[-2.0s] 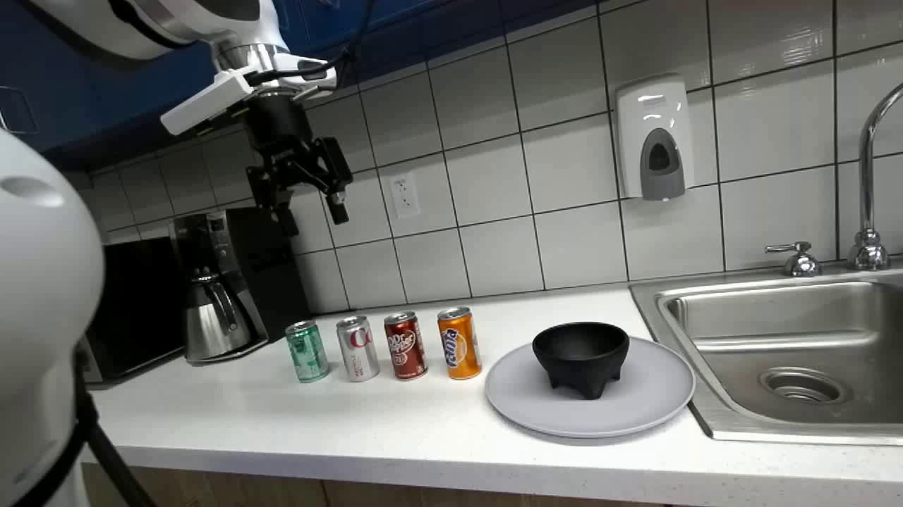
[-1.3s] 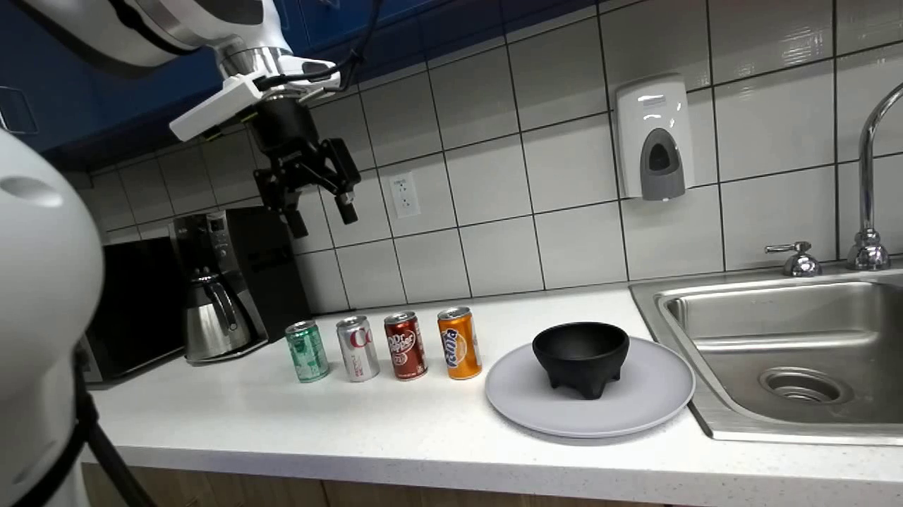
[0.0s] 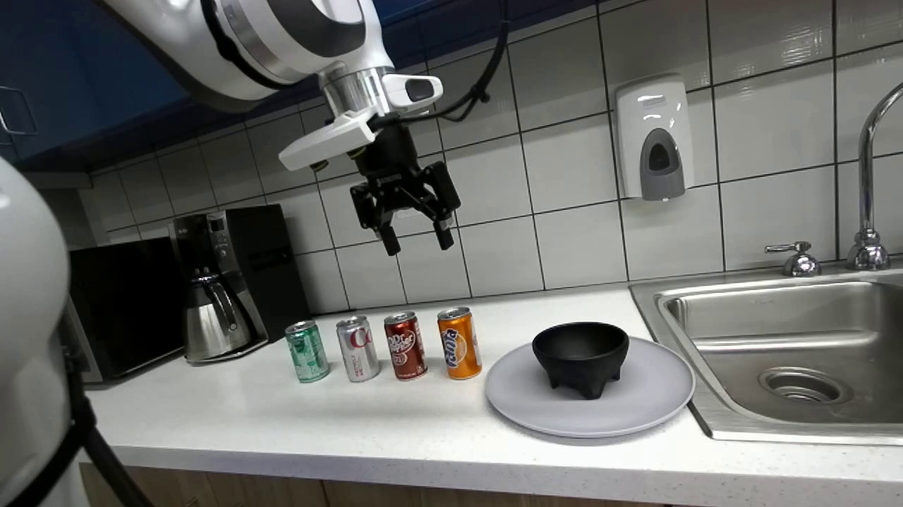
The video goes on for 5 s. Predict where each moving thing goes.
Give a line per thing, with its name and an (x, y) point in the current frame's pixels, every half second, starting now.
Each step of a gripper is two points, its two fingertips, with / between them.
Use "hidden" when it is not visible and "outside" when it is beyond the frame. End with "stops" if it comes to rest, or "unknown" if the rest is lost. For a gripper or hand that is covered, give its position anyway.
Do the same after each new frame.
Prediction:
black footed bowl: (581, 358) (581, 358) (581, 358) (581, 358) (581, 358) (581, 358) (581, 358) (581, 358) (593, 349) (582, 325) (555, 290)
gripper: (447, 246)/(396, 253) (485, 267)/(434, 270) (510, 284)/(459, 284) (531, 305)/(480, 300) (550, 319)/(500, 312) (566, 333)/(516, 326) (571, 348)/(524, 340) (561, 349)/(543, 345) (559, 337)/(554, 337) (550, 319)/(546, 319) (526, 288)/(521, 288)

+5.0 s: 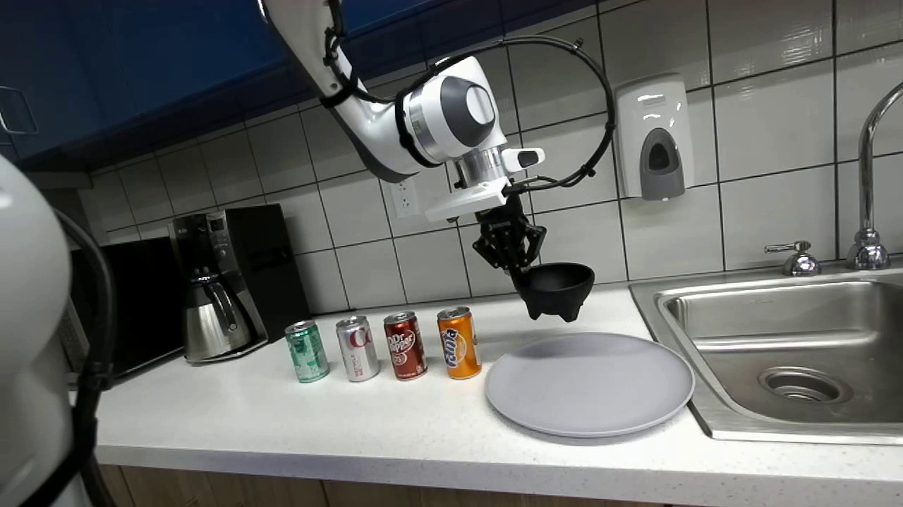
black footed bowl: (555, 290) (546, 278) (547, 286) (549, 289) (548, 294) (550, 311) stops
gripper: (526, 288)/(521, 288) (520, 277)/(517, 277) (523, 285)/(519, 285) (525, 287)/(521, 288) (524, 288)/(521, 288) (526, 310)/(522, 310) (534, 307)/(515, 311) (537, 282)/(499, 290) (511, 276)/(472, 283) (489, 287)/(447, 293) (473, 303)/(430, 304)

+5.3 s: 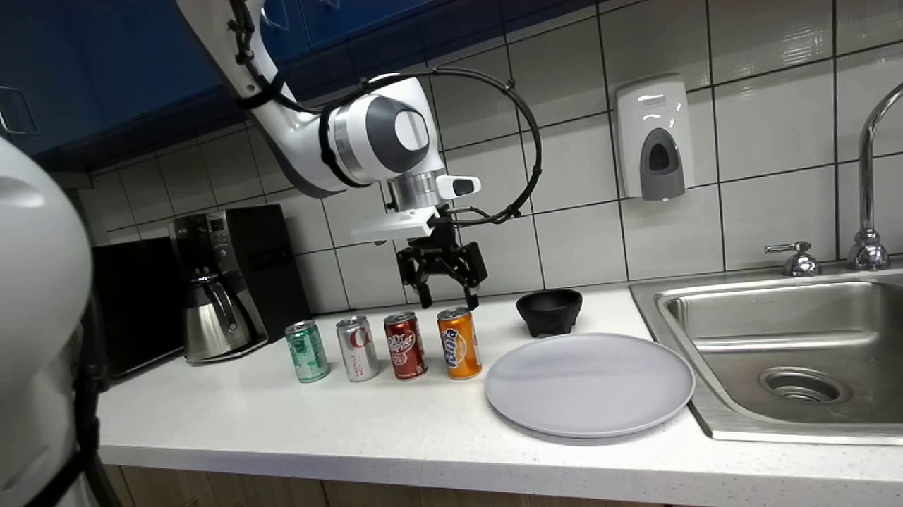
orange Fanta can: (460, 344) (460, 344) (460, 344) (460, 344) (460, 344) (460, 344) (460, 344) (460, 344) (460, 344) (466, 334) (471, 324)
gripper: (473, 307)/(428, 307) (471, 311)/(425, 311) (470, 314)/(425, 313) (471, 316)/(425, 315) (471, 317)/(425, 316) (472, 323)/(426, 323) (475, 326)/(429, 326) (480, 326)/(435, 326) (475, 332)/(445, 332) (476, 330)/(447, 331) (478, 315)/(449, 316)

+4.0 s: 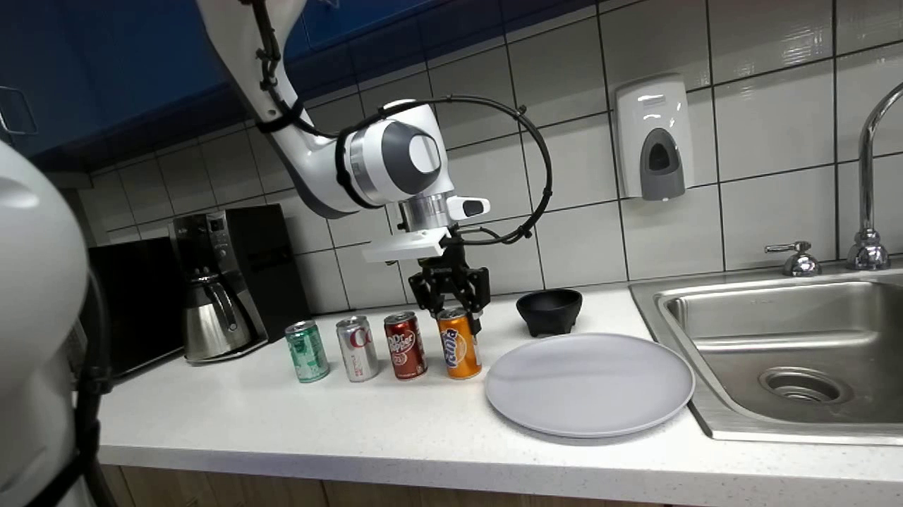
orange Fanta can: (460, 344) (466, 334) (471, 324) (482, 314) (514, 313) (545, 313) (575, 316) (600, 321) (616, 329) (627, 335) (638, 340)
gripper: (475, 332)/(445, 332) (476, 330)/(447, 331) (478, 315)/(449, 316) (496, 303)/(468, 302) (528, 302)/(499, 299) (563, 304)/(532, 299) (594, 308)/(560, 301) (623, 313)/(588, 305) (638, 322)/(603, 312) (649, 329)/(615, 317) (659, 322)/(611, 307)

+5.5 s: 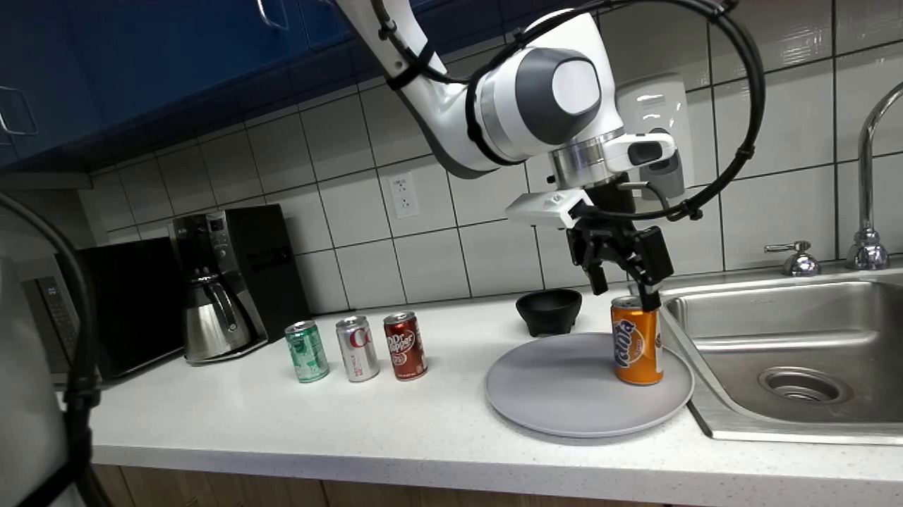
gripper: (653, 309)/(602, 296) (626, 298)/(578, 289) (587, 287)/(543, 283) (543, 290)/(502, 287) (505, 291)/(466, 291) (484, 295)/(447, 294) (484, 295)/(447, 294) (484, 295)/(446, 294) (468, 294)/(429, 291) (446, 296)/(407, 292) (437, 301)/(398, 297)

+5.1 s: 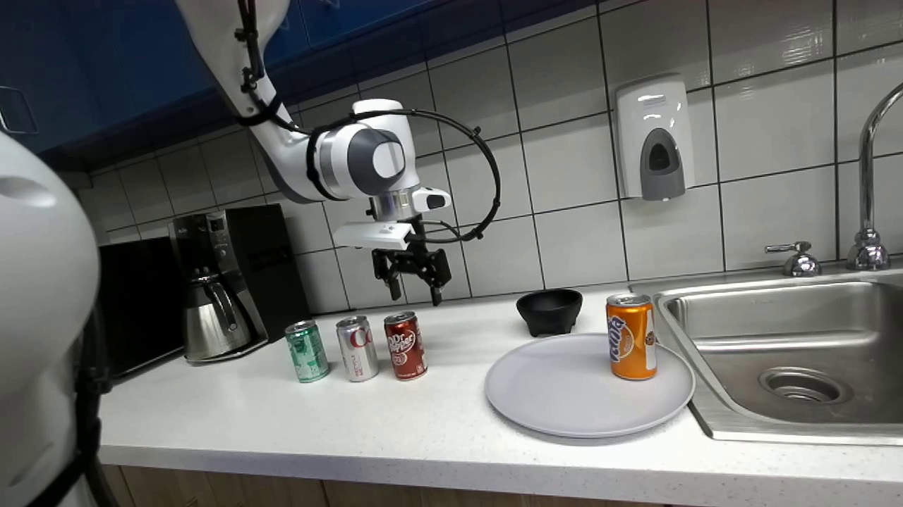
dark red Dr Pepper can: (405, 345) (405, 345) (405, 345) (405, 345) (399, 348) (398, 347) (399, 339) (413, 327) (443, 310) (473, 296) (494, 296)
gripper: (436, 303)/(397, 299) (433, 315)/(394, 311) (434, 319)/(394, 316) (426, 324)/(386, 322) (415, 334)/(378, 331) (409, 337)/(379, 334) (404, 337)/(380, 335) (415, 308)/(390, 307) (446, 289)/(421, 288) (485, 284)/(457, 283) (513, 285)/(484, 283)

